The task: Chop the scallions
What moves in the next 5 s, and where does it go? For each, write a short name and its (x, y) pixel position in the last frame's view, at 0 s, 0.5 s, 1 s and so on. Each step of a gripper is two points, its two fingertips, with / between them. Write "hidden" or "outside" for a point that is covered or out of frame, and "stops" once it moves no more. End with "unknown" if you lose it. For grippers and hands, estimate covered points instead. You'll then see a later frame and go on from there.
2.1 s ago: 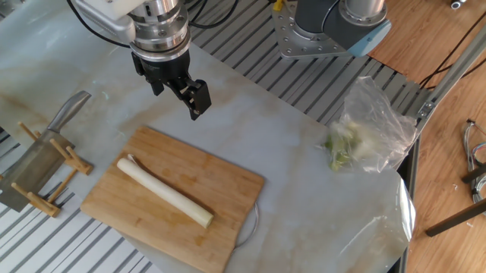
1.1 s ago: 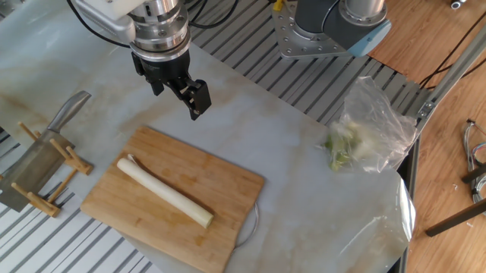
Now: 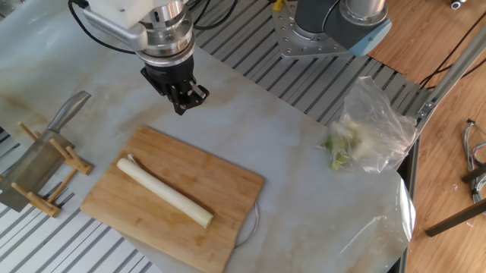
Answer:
gripper: (182, 109)/(182, 109) (182, 113)/(181, 112) (183, 118)/(182, 118) (182, 118)/(182, 118) (182, 118)/(181, 118) (183, 122)/(183, 121) (187, 127)/(187, 126) (195, 130)/(194, 130) (198, 131)/(197, 131) (195, 131)/(195, 131) (194, 132)/(193, 132)

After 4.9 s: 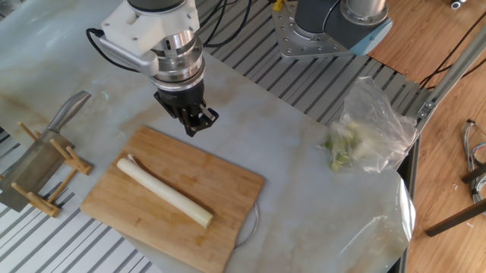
gripper: (194, 132)/(193, 132) (194, 134)/(193, 133) (194, 134)/(194, 134) (194, 134)/(194, 134) (195, 132)/(194, 132) (198, 131)/(197, 131) (200, 133)/(199, 133) (201, 124)/(201, 124) (201, 124)/(200, 124) (198, 129)/(198, 128) (183, 133)/(183, 132)

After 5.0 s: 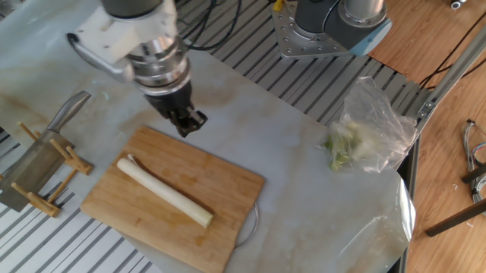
gripper: (188, 132)/(187, 132) (158, 137)/(158, 136) (129, 142)/(128, 142) (120, 142)/(120, 141) (120, 142)/(119, 142) (112, 144)/(110, 143) (88, 135)/(84, 132) (69, 139)/(61, 133) (66, 143)/(59, 137) (77, 142)/(71, 137) (66, 135)/(58, 130)

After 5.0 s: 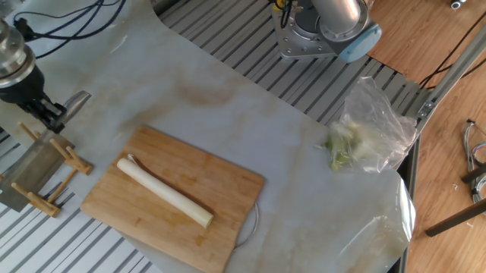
gripper: (63, 133)/(53, 127) (57, 128)/(46, 123) (50, 131)/(39, 126) (43, 136)/(31, 131) (38, 140)/(27, 135) (41, 138)/(30, 132) (40, 138)/(31, 131) (30, 144)/(20, 138) (31, 150)/(21, 144) (36, 152)/(25, 147) (36, 152)/(25, 147)

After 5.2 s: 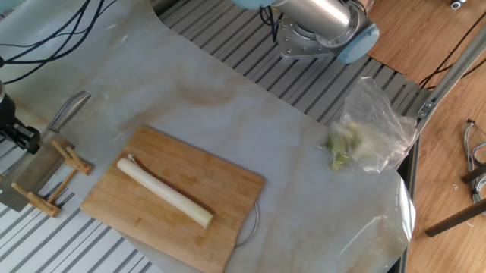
gripper: (36, 153)/(25, 148) (38, 155)/(27, 151) (39, 157)/(28, 152) (39, 158)/(29, 154) (41, 160)/(32, 155) (44, 160)/(35, 156) (46, 160)/(37, 156) (46, 161)/(37, 157) (48, 159)/(39, 155) stops

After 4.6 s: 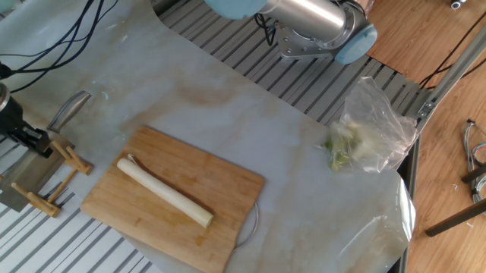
steel cleaver: (40, 157) (40, 157) (40, 157) (40, 157) (40, 157) (40, 157) (39, 157) (38, 157) (35, 155) (31, 154) (24, 151)
gripper: (50, 157)/(40, 154) (51, 157)/(41, 154) (51, 159)/(42, 156) (51, 159)/(43, 156) (50, 159)/(42, 156) (50, 158)/(42, 155) (49, 157)/(41, 155) (47, 158)/(40, 155) (43, 158)/(42, 157) (41, 157)/(41, 157) (34, 155)/(34, 154)

